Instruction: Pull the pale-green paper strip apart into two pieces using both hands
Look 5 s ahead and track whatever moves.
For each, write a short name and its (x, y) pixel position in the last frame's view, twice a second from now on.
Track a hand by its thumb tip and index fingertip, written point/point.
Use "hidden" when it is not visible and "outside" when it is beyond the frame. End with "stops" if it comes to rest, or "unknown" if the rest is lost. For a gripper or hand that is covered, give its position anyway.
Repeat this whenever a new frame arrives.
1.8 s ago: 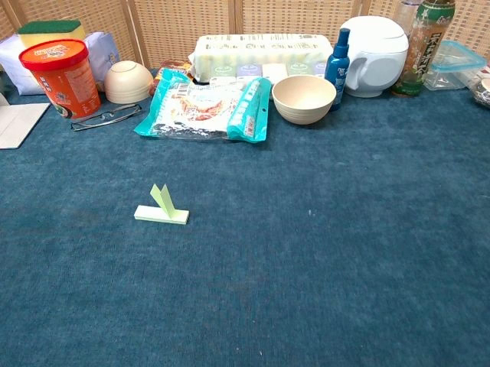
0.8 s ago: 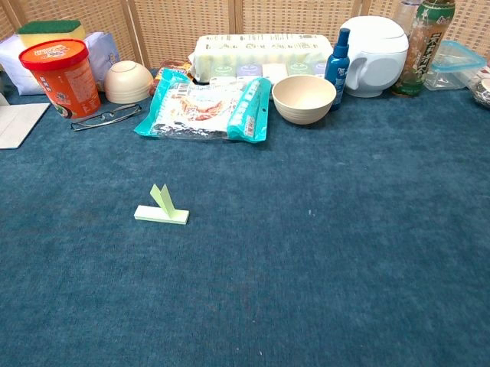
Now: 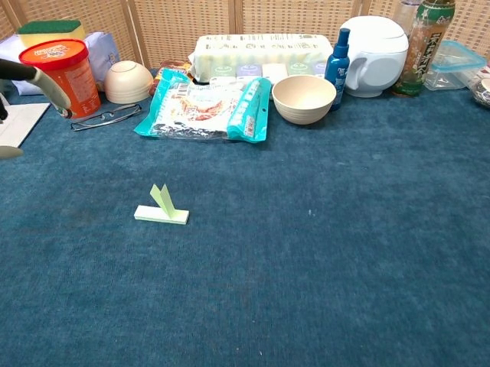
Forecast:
pale-green sticky note pad: (162, 214) (162, 214) (162, 214) (162, 214) (162, 214) (162, 214) (162, 214) (160, 216) (151, 200) (144, 159) (147, 124)
pale-green paper strip: (168, 203) (168, 203) (168, 203) (168, 203) (168, 203) (168, 203) (168, 203) (165, 206) (155, 189) (147, 146) (151, 108)
left robot hand: (21, 152)/(67, 106) (53, 177)/(83, 148) (87, 196)/(109, 174) (115, 208)/(132, 190) (127, 214)/(143, 196) (138, 219)/(153, 201) (145, 222)/(157, 204) (145, 223)/(154, 207) (135, 206)/(144, 190) (125, 163)/(138, 145) (128, 126)/(144, 107)

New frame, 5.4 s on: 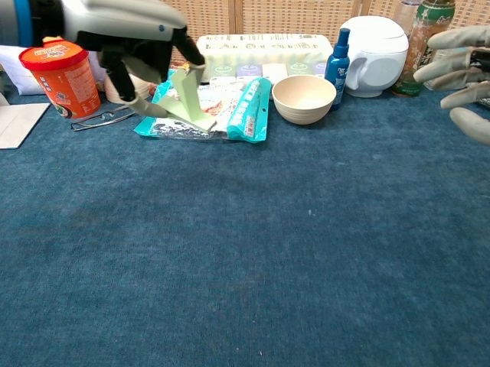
pale-green sticky note pad: (186, 114) (239, 115) (260, 120) (268, 127) (280, 135) (291, 135) (295, 132) (294, 131) (297, 131) (298, 132) (301, 133)
pale-green paper strip: (191, 99) (244, 100) (268, 105) (278, 113) (290, 121) (302, 122) (307, 120) (308, 122) (312, 122) (315, 124) (317, 122)
left robot hand: (166, 114)/(185, 97) (216, 114)/(236, 98) (237, 117)/(257, 104) (246, 123)/(266, 110) (257, 131)/(276, 117) (267, 132)/(286, 117) (272, 128)/(290, 114) (270, 126)/(289, 113) (273, 127)/(291, 113) (275, 129)/(292, 115) (276, 130)/(294, 115)
right robot hand: (452, 113)/(416, 77) (440, 104)/(412, 91) (421, 102)/(401, 82) (384, 106)/(362, 82) (345, 113)/(320, 80) (328, 121)/(301, 86) (322, 125)/(295, 94) (325, 126)/(300, 102) (321, 123)/(302, 108) (319, 117)/(309, 111) (317, 113)/(311, 108)

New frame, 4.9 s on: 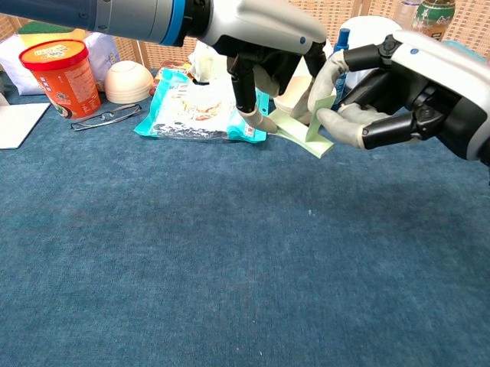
pale-green sticky note pad: (301, 133) (301, 133) (289, 135) (261, 130) (228, 140) (196, 132) (196, 155) (230, 212) stops
pale-green paper strip: (318, 122) (315, 122) (316, 122) (317, 121) (341, 135) (345, 179) (335, 232) stops
left robot hand: (276, 130)/(294, 115) (276, 130)/(294, 115) (266, 136)/(277, 122) (246, 135)/(232, 120) (213, 135)/(201, 123) (182, 127)/(170, 115) (162, 123)/(170, 104) (147, 118)/(206, 80) (89, 94)/(135, 45) (0, 96)/(14, 51) outside
right robot hand: (318, 113)/(312, 109) (315, 111)/(309, 107) (322, 114)/(315, 109) (335, 117)/(330, 112) (348, 121)/(341, 116) (359, 134)/(344, 125) (367, 139)/(339, 121) (382, 135)/(351, 109) (421, 123)/(390, 93) (463, 121)/(434, 86) outside

